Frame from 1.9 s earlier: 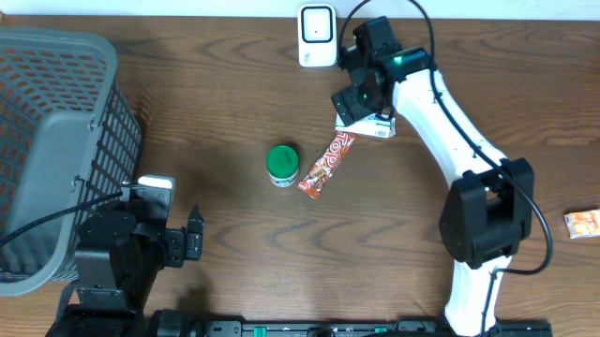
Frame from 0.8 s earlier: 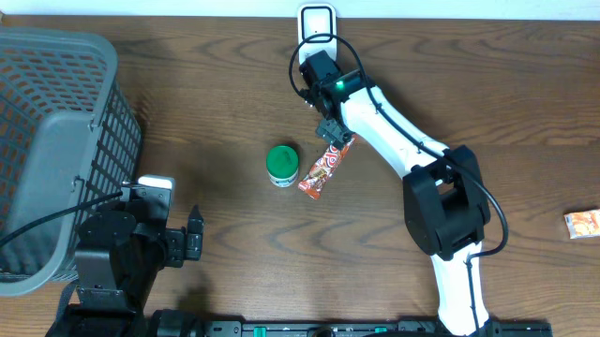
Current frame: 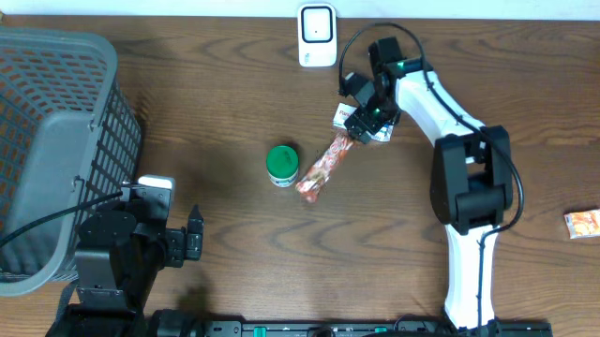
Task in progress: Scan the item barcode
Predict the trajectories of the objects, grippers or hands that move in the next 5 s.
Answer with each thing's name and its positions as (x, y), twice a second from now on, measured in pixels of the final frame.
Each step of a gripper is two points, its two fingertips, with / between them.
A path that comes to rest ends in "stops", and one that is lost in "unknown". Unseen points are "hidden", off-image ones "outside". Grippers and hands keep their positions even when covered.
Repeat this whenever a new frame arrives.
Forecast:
white medicine box: (364, 123) (366, 119) (352, 93) (334, 61) (326, 23) (322, 18) (310, 17) (302, 16) (306, 18) (469, 76) (551, 144)
robot's right gripper: (352, 134)/(375, 110) (358, 123)/(367, 114) (350, 104)/(358, 95) (324, 35)/(332, 24) (318, 12)/(326, 2) (313, 13)/(318, 3) (297, 10)/outside (298, 21)/(299, 10) (306, 27)/(308, 14) (466, 61)/(479, 52) (559, 146)/outside

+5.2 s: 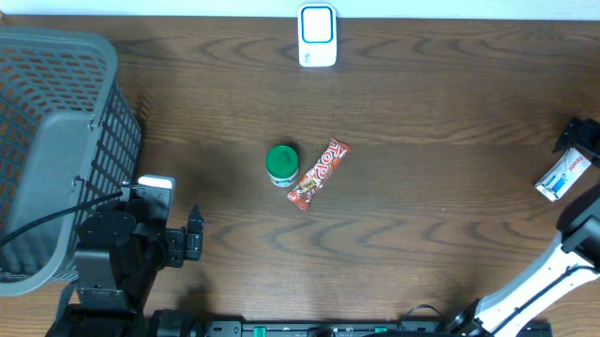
red candy bar: (319, 174) (319, 174) (317, 177) (314, 181) (313, 184) (311, 193) (335, 181) (334, 164) (328, 160) (338, 157) (342, 153)
robot's right gripper: (559, 148)/(598, 174) (467, 102)/(500, 128) (322, 115)/(354, 123) (325, 152)/(346, 158) (326, 165)/(362, 174) (320, 172)/(327, 175) (340, 163)/(341, 163) (322, 143)/(322, 142) (313, 150)/(312, 142) (305, 139)/(304, 106) (319, 138)/(340, 113)

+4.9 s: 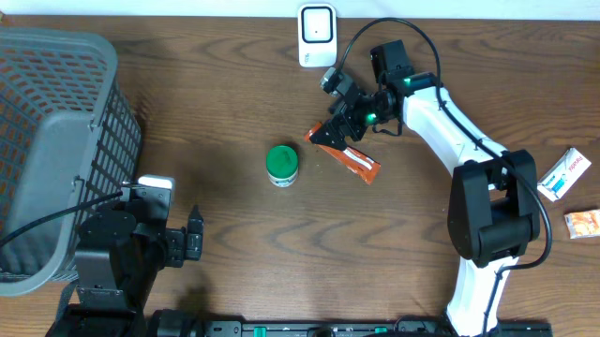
red candy bar: (342, 153) (342, 153) (342, 153) (340, 159) (344, 149) (340, 154) (338, 120) (343, 52) (344, 36) (343, 42) (355, 36)
robot's right gripper: (313, 138)/(330, 112) (338, 154)/(359, 128) (340, 159)/(354, 142) (338, 161)/(338, 161) (346, 153)/(346, 153) (334, 160)/(334, 160) (333, 139)/(333, 139) (346, 43)/(346, 43) (346, 32)/(346, 32) (341, 37)/(341, 37) (349, 37)/(349, 37)

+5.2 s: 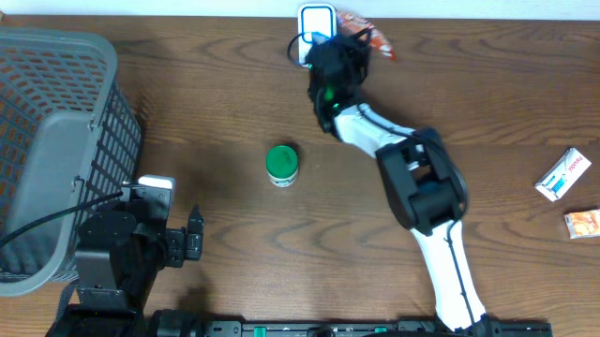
red candy bar: (364, 34) (487, 73) hidden (598, 197) stops
robot's right gripper: (374, 30)/(374, 30) (495, 77)/(495, 77) (584, 167)/(584, 167) (562, 149)/outside (395, 91)/(423, 116) (288, 119)/(311, 157) (283, 126)/(301, 163) (272, 149)/(292, 182) (272, 158)/(291, 188) (273, 166)/(288, 186) (268, 174)/(294, 179)

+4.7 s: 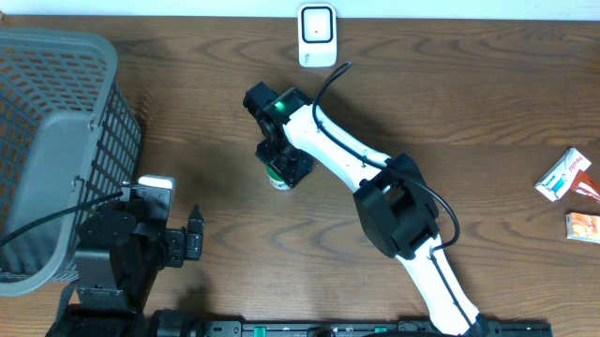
white bottle with green lid: (281, 168) (295, 175) (322, 175) (313, 147) (314, 84) hidden hidden hidden hidden hidden (551, 125)
robot's right gripper: (271, 167)/(290, 184) (281, 183)/(307, 184) (305, 183)/(329, 189) (295, 155)/(316, 159) (293, 75)/(316, 76) (302, 30)/(328, 28) (311, 11)/(338, 5) (314, 6)/(340, 1) (345, 42)/(369, 32) (458, 75)/(486, 70) (551, 130)/(583, 142)

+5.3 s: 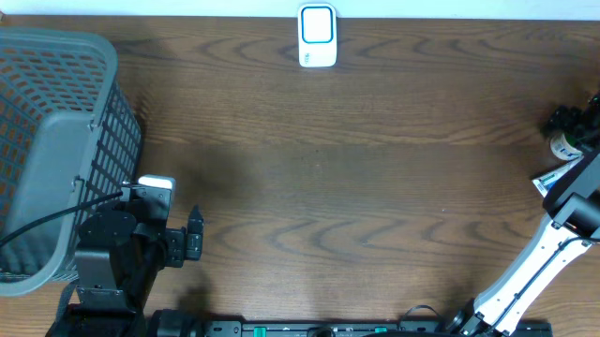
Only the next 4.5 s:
robot's left gripper: (135, 200)/(195, 208) (135, 200)/(195, 208) (135, 200)/(195, 208) (136, 200)/(195, 208) (136, 200)/(195, 208) (143, 233)/(199, 240) (154, 243)/(206, 249) stops
robot's right gripper: (553, 135)/(592, 159) outside (566, 22)/outside (523, 170)/outside (476, 197)/(541, 194) (480, 213)/(548, 208) (493, 212)/(567, 200) (495, 172)/(563, 165) (496, 169)/(566, 173) (473, 175)/(533, 179)

